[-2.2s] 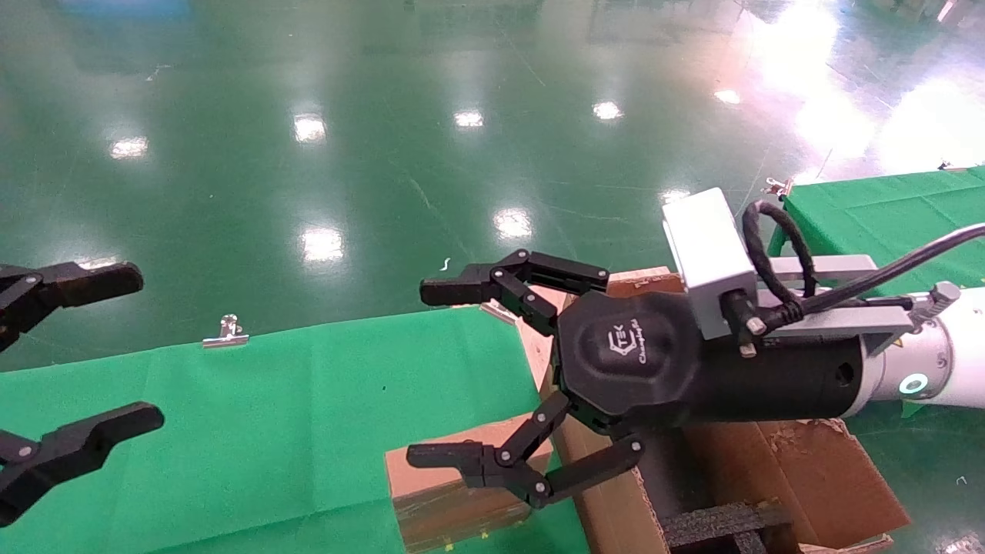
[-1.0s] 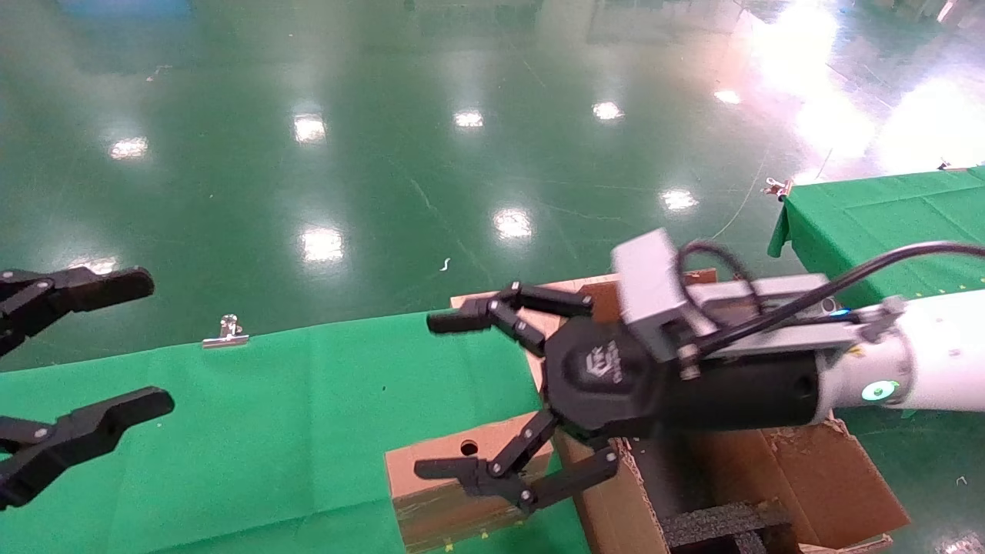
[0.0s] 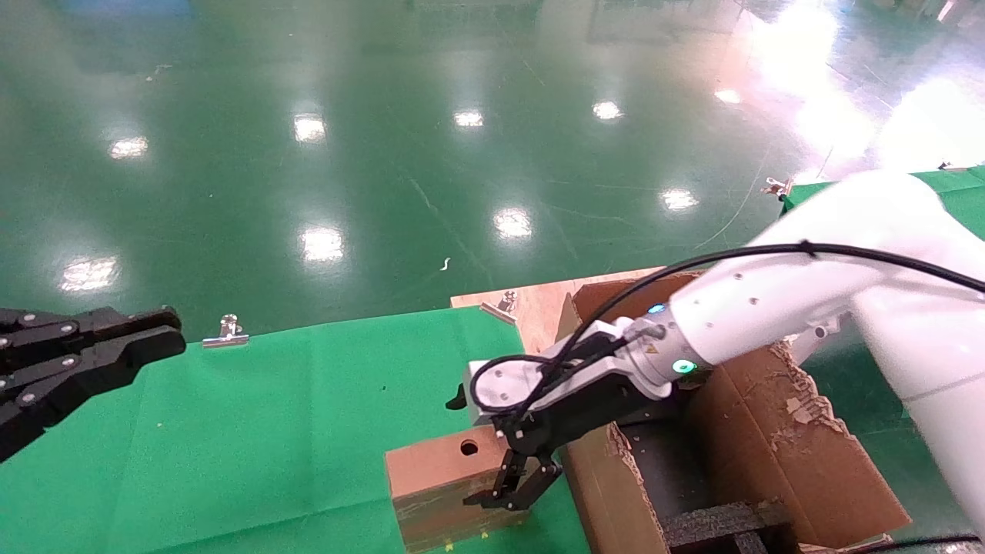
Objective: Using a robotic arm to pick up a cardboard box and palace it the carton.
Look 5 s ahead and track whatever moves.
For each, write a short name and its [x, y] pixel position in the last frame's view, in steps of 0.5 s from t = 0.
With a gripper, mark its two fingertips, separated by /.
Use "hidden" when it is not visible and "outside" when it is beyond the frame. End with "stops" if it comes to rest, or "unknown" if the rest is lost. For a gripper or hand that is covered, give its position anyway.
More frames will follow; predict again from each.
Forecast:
small cardboard box with hole: [465, 483] [465, 483] [465, 483] [465, 481] [462, 435] [478, 340] [544, 271] [674, 273] [768, 345] [762, 358] [773, 382]
robot's left gripper: [56, 359]/[51, 336] [56, 350]/[54, 343] [56, 359]/[51, 335] [49, 389]/[35, 314] [32, 419]/[12, 299] [24, 429]/[3, 296] stops
robot's right gripper: [470, 494]/[453, 419] [488, 491]/[463, 422] [488, 490]/[463, 424] [480, 483]/[462, 435] [466, 429]/[460, 407] [490, 297]/[487, 279] [550, 247]/[549, 230] [692, 256]/[693, 241] [772, 325]/[775, 311] [774, 336]/[777, 323] [790, 356]/[797, 346]

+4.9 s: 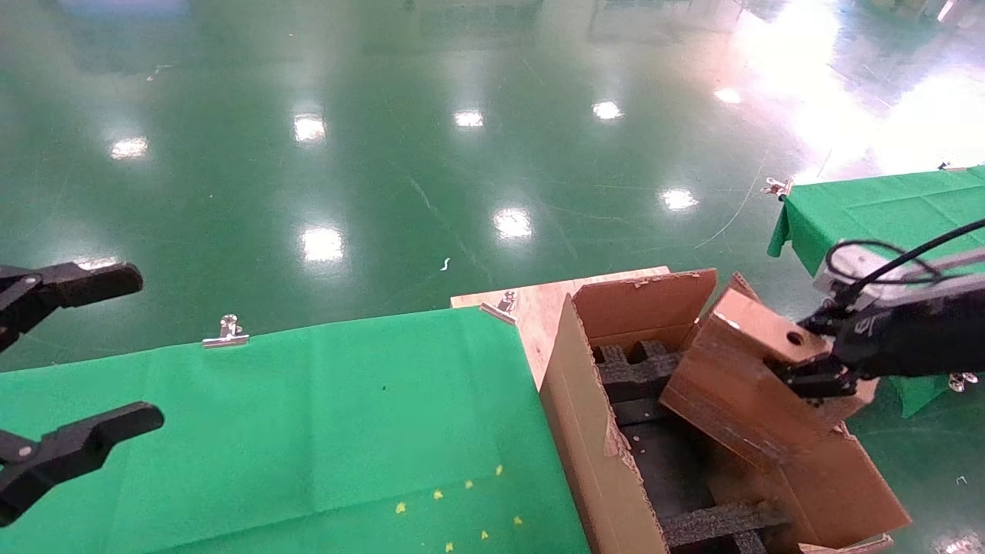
small cardboard box with hole: [766, 380] [797, 391] [802, 395] [795, 404] [777, 412] [761, 420] [746, 429] [740, 439] [734, 447] [726, 450] [716, 451]
robot's right gripper: [784, 353]/[790, 342] [809, 366]/[820, 360] [812, 370]/[823, 365] [804, 379]/[815, 375] [783, 386]/[793, 383] [762, 397]/[771, 394] [745, 411]/[753, 408] [734, 428]/[741, 426] [728, 441]/[735, 438] [728, 435]/[741, 431] [719, 410]/[751, 400]

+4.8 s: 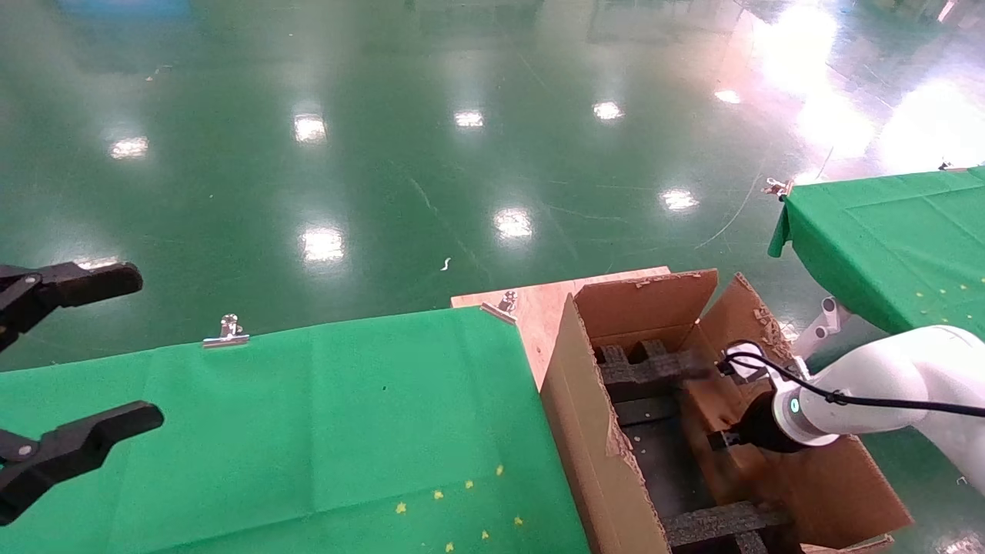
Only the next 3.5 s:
robot's right gripper: [726, 426]/[749, 418] [694, 357]/[737, 344] [644, 270]/[694, 251] [630, 277]/[679, 257] [567, 327]/[608, 297] [498, 374]/[529, 327] [440, 414]/[459, 336] [413, 443]/[420, 319]

